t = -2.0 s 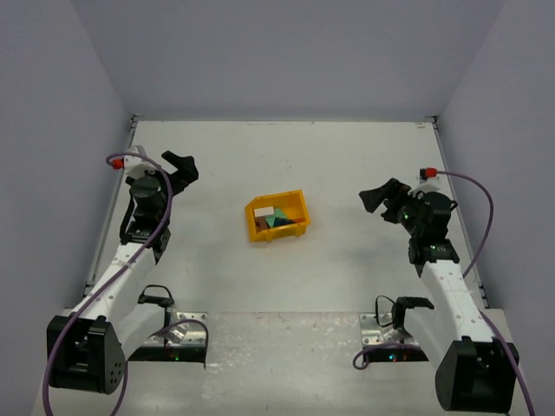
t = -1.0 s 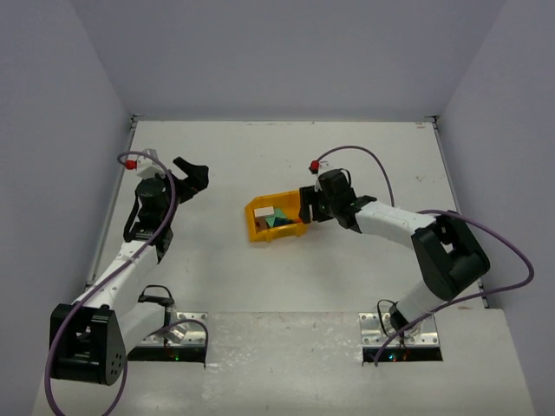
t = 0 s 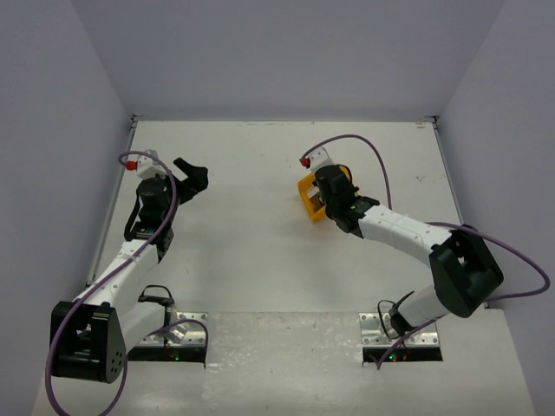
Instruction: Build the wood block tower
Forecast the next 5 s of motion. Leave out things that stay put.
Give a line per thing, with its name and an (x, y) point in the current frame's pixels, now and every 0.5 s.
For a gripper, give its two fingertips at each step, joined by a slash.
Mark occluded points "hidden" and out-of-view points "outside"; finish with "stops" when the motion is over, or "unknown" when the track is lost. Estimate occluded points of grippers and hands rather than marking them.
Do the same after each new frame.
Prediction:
yellow plastic bin: (325, 193) (327, 182) (321, 181) (312, 184) (307, 186) (315, 176) (326, 167) (337, 170) (381, 164) (404, 160) (404, 164)
white rectangular block: (314, 191) hidden hidden hidden hidden hidden (284, 210) stops
dark blue notched block: hidden (284, 228) (280, 232) (277, 237) stops
brown patterned block: (317, 201) hidden hidden (309, 208) (304, 211) hidden (303, 211) stops
robot's right gripper: (341, 180)/(342, 180) (335, 173)/(336, 173) (321, 175)/(322, 175) (308, 178)/(308, 178) (304, 180)/(304, 180) (326, 166)/(326, 166) (347, 154)/(348, 154) (354, 177)/(355, 177) (413, 165)/(414, 165) (426, 172)/(427, 173) (419, 163)/(431, 178)

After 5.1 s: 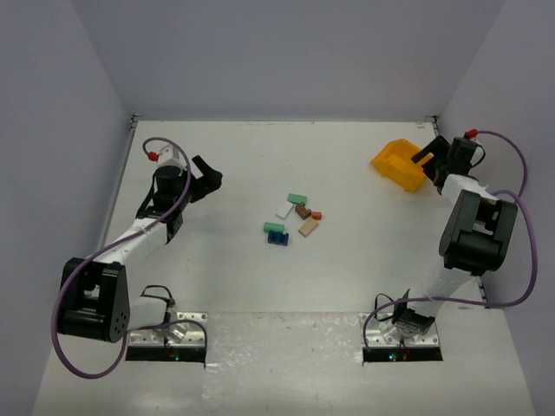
robot's left gripper: (198, 185)/(222, 175) (238, 198)/(263, 196) (251, 209)/(276, 210) (258, 199)/(283, 203) (267, 205)/(288, 216) (280, 208)/(290, 215) (287, 210)/(291, 214) (307, 211)/(310, 217) (292, 271)/(295, 278) (293, 279)/(295, 285) (294, 264)/(297, 278)
robot's right gripper: (416, 155)/(432, 174) (362, 146)/(388, 153) (315, 207)/(337, 196) (312, 208)/(336, 202) (328, 200)/(355, 200) stops

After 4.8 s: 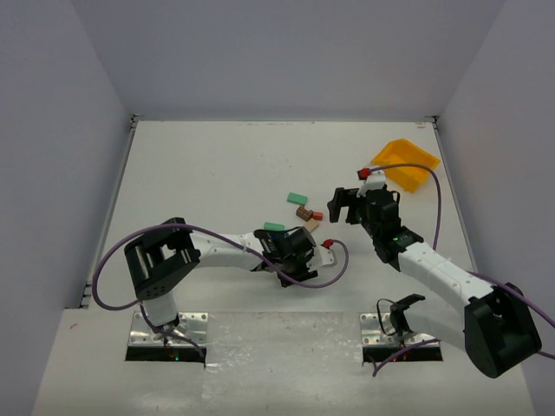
tan rectangular block: (309, 227) (309, 227) hidden hidden (309, 227) (309, 227) hidden hidden hidden (297, 167) (317, 237)
robot's left gripper: (294, 270)/(296, 280) (291, 260)/(295, 274) (289, 254)/(297, 283) (293, 203)/(315, 229) (204, 163)/(236, 155) (189, 182)/(218, 169) (184, 184)/(211, 169) (184, 184)/(211, 169) (188, 182)/(216, 169) (195, 182)/(224, 172) (207, 183)/(236, 179)
robot's right gripper: (329, 202)/(357, 201) (329, 202)/(357, 201) (328, 203)/(355, 201) (332, 204)/(360, 207) (320, 211)/(347, 215) (304, 223)/(332, 228) (298, 224)/(325, 230) (305, 225)/(316, 228) (314, 213)/(321, 212) (292, 166)/(295, 158) (321, 249)/(318, 242)

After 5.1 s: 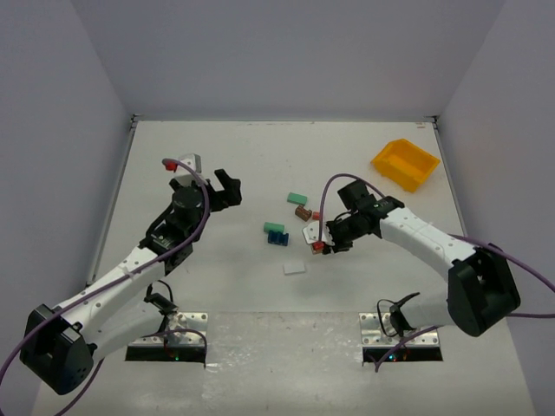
tan rectangular block: (320, 248) (321, 261) (317, 262) (315, 265) (315, 267) (315, 268) (314, 267) (312, 267) stops
robot's left gripper: (208, 184)/(238, 180) (219, 191)/(248, 191) (219, 191)/(248, 191) (218, 191)/(248, 191) (218, 192)/(247, 193) (218, 191)/(247, 192) (220, 190)/(249, 191) (224, 190)/(253, 193) (230, 191)/(258, 195) (235, 190)/(263, 196) (240, 190)/(268, 198)
robot's right gripper: (322, 253)/(319, 246) (322, 267)/(320, 260) (316, 265)/(314, 259) (317, 269)/(315, 263) (316, 272)/(315, 266) (315, 273)/(313, 267) (314, 273)/(312, 266) (313, 272)/(311, 265) stops

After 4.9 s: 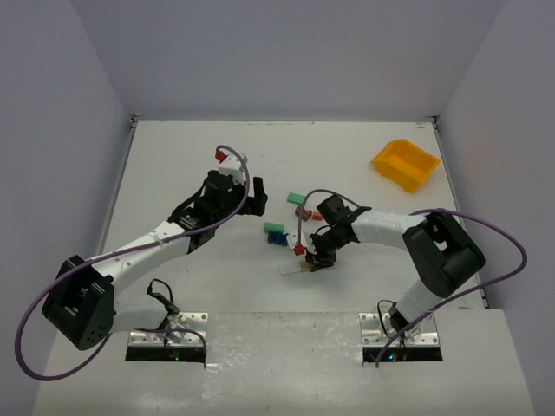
robot's left gripper: (238, 190)/(266, 197) (246, 190)/(274, 200) (248, 190)/(276, 201) stops

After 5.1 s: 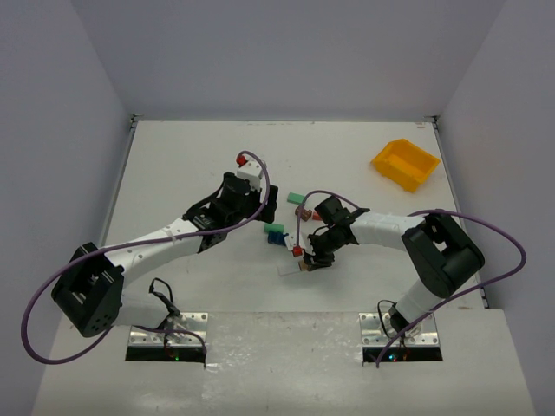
robot's left gripper: (248, 194)/(276, 205) (249, 193)/(276, 204) (249, 193)/(277, 204) (249, 193)/(277, 204) (249, 193)/(277, 204) (249, 193)/(277, 204) (251, 195)/(279, 205) (238, 188)/(268, 191) (220, 194)/(249, 188) (229, 204)/(258, 201) (246, 223)/(273, 226)
robot's right gripper: (309, 270)/(306, 263) (308, 270)/(306, 263) (308, 270)/(306, 263) (308, 270)/(306, 263) (308, 272)/(305, 263) (309, 277)/(303, 256) (311, 274)/(304, 247) (298, 224)/(301, 191) (304, 170)/(334, 155) (300, 205)/(327, 195) (311, 203)/(339, 196)

